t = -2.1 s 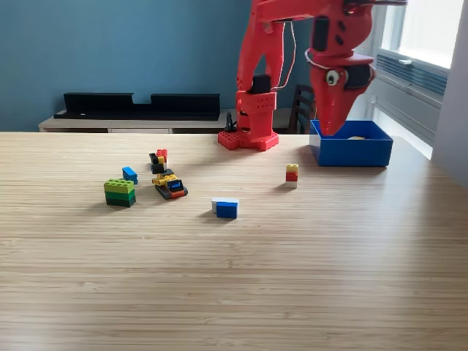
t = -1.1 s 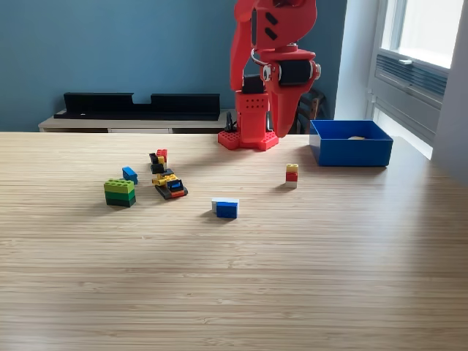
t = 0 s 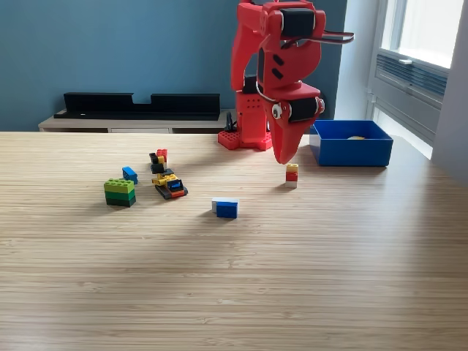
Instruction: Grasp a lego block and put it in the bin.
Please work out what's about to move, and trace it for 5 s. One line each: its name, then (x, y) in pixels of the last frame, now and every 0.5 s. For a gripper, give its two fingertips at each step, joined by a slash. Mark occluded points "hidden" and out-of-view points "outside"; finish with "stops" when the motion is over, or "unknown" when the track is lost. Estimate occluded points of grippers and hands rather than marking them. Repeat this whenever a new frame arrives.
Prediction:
gripper: (282, 164)/(282, 164) (299, 140)/(310, 143) (291, 151)/(308, 157) (286, 166)/(301, 172) (289, 174)/(299, 179) (285, 178)/(293, 181) (283, 180)/(291, 184) (283, 183)/(288, 185) (288, 184)/(295, 187) stops

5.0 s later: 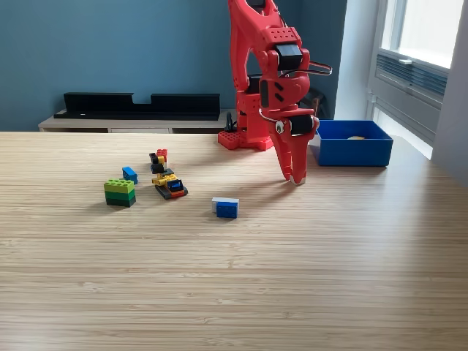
yellow, red and white lego stack: (298, 172) (297, 168) (297, 165) (300, 160) (317, 151) (335, 143) (342, 140) hidden hidden hidden hidden
gripper: (292, 183)/(296, 185) (296, 183)/(304, 186) (298, 182)/(302, 183) (301, 166)/(305, 167) (344, 116)/(351, 115) (340, 119)/(346, 119) (345, 121)/(362, 121) (322, 138)/(322, 138) (293, 144)/(293, 144) (293, 147)/(293, 147) (292, 150)/(292, 150)

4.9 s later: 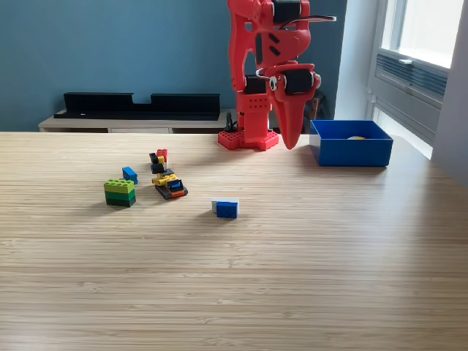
gripper: (292, 150)/(292, 150) (278, 153)/(278, 153) (265, 156)/(265, 156) (232, 153)/(232, 153) (187, 159)/(187, 159) (145, 151)/(144, 151) (130, 127)/(125, 125) (114, 124)/(98, 120) (128, 163)/(112, 169) (126, 178)/(108, 187) (129, 194)/(113, 203)

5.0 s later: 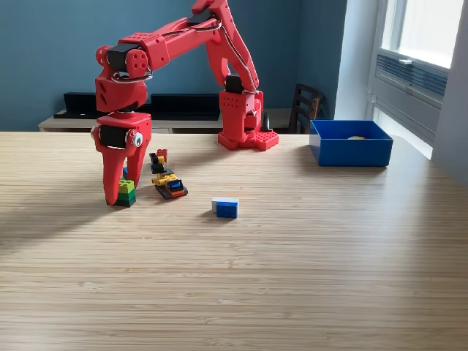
green lego stack: (120, 192) (124, 190) (138, 182) (159, 155) (242, 139) (323, 137) (354, 120) (355, 110) hidden hidden hidden
gripper: (129, 194)/(113, 203) (132, 200)/(127, 202) (142, 198)/(137, 201) (163, 170)/(159, 173) (250, 152)/(249, 154) (327, 148)/(332, 151) (349, 128)/(355, 130) (346, 118)/(351, 119) (345, 118)/(367, 125) (332, 125)/(332, 125) (277, 128)/(277, 128)

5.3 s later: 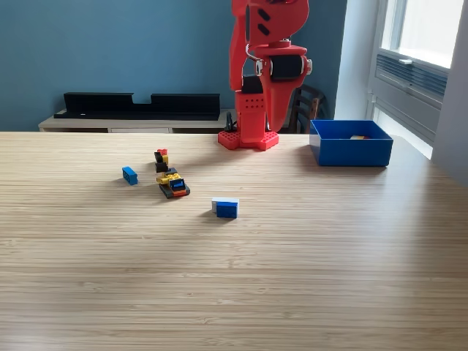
gripper: (276, 133)/(276, 133) (274, 140)/(274, 140) (196, 147)/(196, 147) (122, 121)/(122, 121) (115, 125)/(115, 125) (139, 150)/(128, 152) (144, 157)/(130, 162) (144, 173)/(131, 178) (142, 176)/(130, 181) (132, 177)/(118, 181) (131, 174)/(122, 177)

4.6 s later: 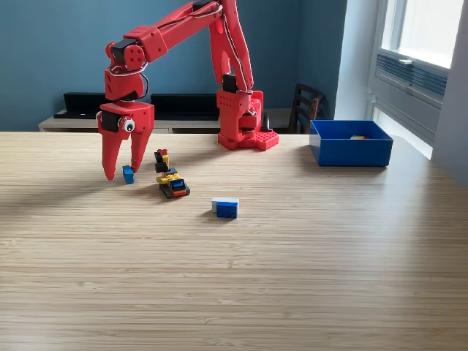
light blue lego brick: (128, 175) (135, 174) (136, 160) (173, 150) (264, 144) (339, 132) (359, 119) hidden hidden hidden hidden
gripper: (131, 176)/(114, 180) (131, 174)/(127, 175) (136, 171)/(133, 172) (156, 147)/(153, 148) (250, 152)/(249, 154) (342, 132)/(345, 134) (357, 123)/(360, 124) (359, 118)/(369, 121) (359, 121)/(362, 122) (313, 127)/(313, 127) (294, 127)/(294, 127)

